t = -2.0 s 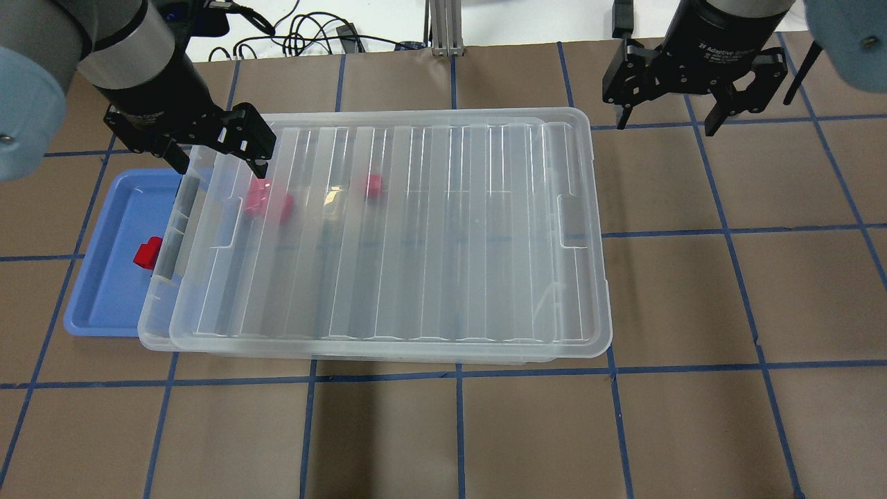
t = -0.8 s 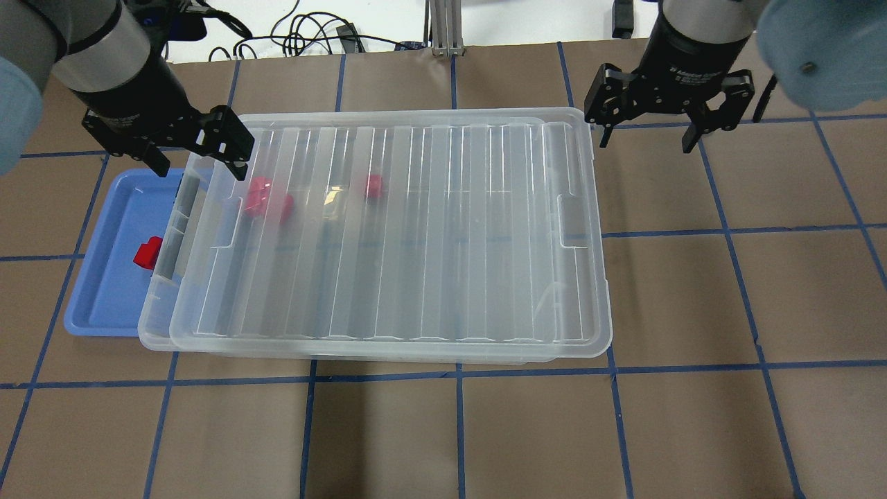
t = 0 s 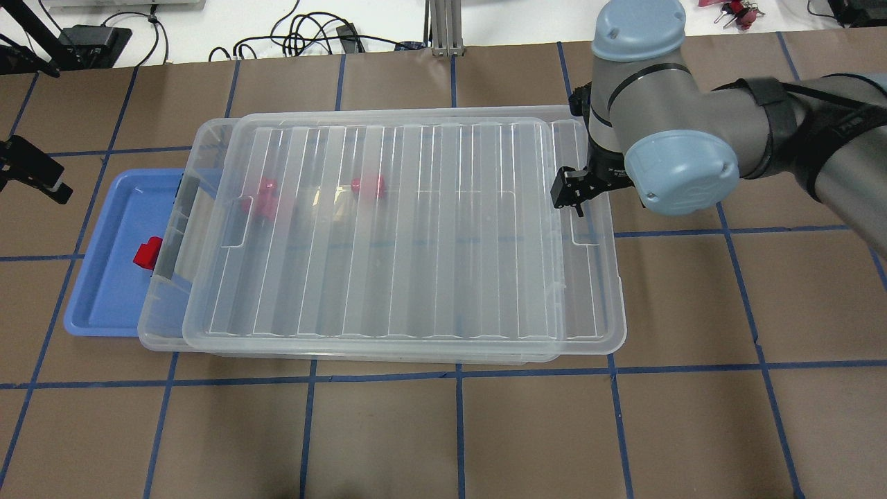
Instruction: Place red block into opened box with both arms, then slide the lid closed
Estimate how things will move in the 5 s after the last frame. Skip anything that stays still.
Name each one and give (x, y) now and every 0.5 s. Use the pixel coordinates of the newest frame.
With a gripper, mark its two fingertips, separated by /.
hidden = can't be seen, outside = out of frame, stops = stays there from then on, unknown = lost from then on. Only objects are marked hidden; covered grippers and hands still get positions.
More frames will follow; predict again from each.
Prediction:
clear plastic lid: (410, 231) (428, 230) (443, 230) (457, 229) (484, 229) (505, 231) (518, 233) stops
red block: (150, 254) (150, 254) (150, 254) (150, 254) (149, 254) (144, 255) (136, 250) (110, 228) (95, 161) (161, 174) (214, 214)
robot's left gripper: (7, 189)/(67, 198) (3, 212)/(52, 222) (65, 230)/(107, 238) (97, 241)/(135, 245) (115, 252)/(153, 252) (124, 258)/(159, 257) (134, 259)/(150, 258) (103, 229)/(120, 229) (85, 168)/(104, 169) (158, 173)/(179, 174) (210, 219)/(230, 219)
robot's right gripper: (582, 212)/(641, 202) (603, 206)/(664, 198) (623, 200)/(685, 194) (642, 197)/(705, 191) (665, 195)/(729, 188) (700, 198)/(764, 188) (707, 195)/(772, 185) (705, 153)/(774, 146) (668, 98)/(745, 99) (611, 104)/(688, 101) (604, 114)/(681, 111)

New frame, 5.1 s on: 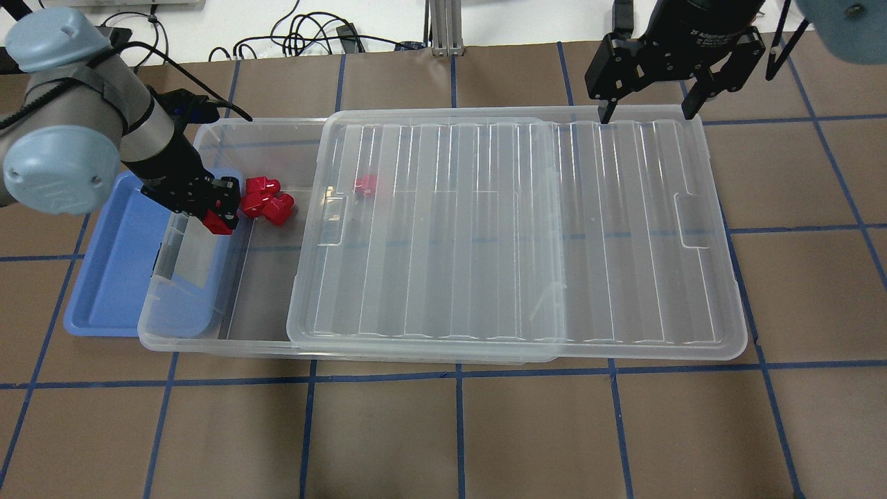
red block: (219, 219) (235, 238) (243, 247) (249, 255) (255, 263) (260, 271) stops
robot's left gripper: (214, 224)/(233, 224) (231, 246)/(249, 247) (241, 261)/(258, 261) (246, 267)/(264, 268) (250, 269)/(267, 270) (239, 267)/(277, 267) (228, 251)/(276, 253) (201, 228)/(254, 229) (155, 202)/(217, 203) (156, 202)/(226, 202) (181, 215)/(253, 218)
robot's right gripper: (606, 116)/(682, 113) (621, 139)/(698, 133) (623, 145)/(701, 138) (624, 145)/(701, 139) (624, 144)/(702, 137) (624, 143)/(702, 136) (631, 138)/(709, 132) (718, 117)/(799, 111) (821, 147)/outside (787, 202)/(859, 199) (742, 207)/(809, 210)

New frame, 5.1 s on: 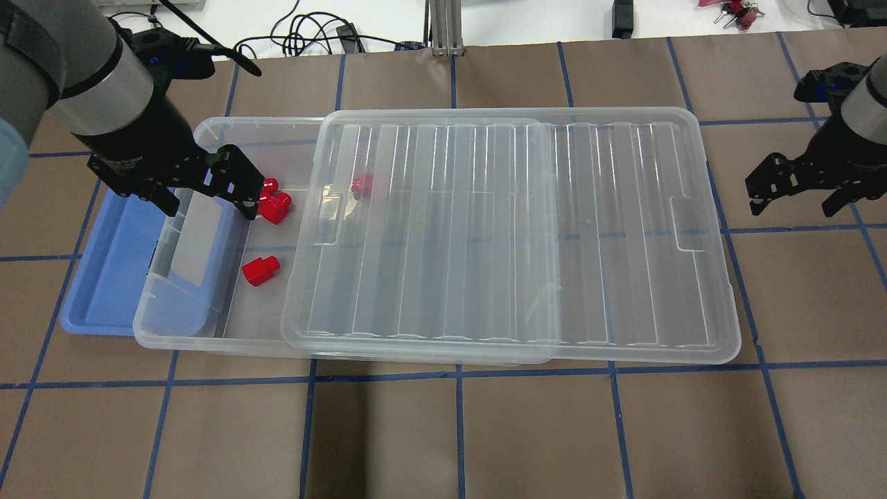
clear plastic lid: (513, 234) (513, 234) (513, 234) (513, 234) (489, 233) (451, 231) (417, 231) (389, 231) stops
robot's right gripper: (736, 207)/(802, 210) (707, 206)/(772, 208) (716, 200)/(781, 199) (723, 205)/(787, 202) (697, 206)/(759, 203) (652, 202)/(712, 199) (614, 202)/(672, 198) (594, 201)/(652, 197) (594, 192)/(653, 187) (617, 151)/(687, 145) (631, 138)/(709, 132)

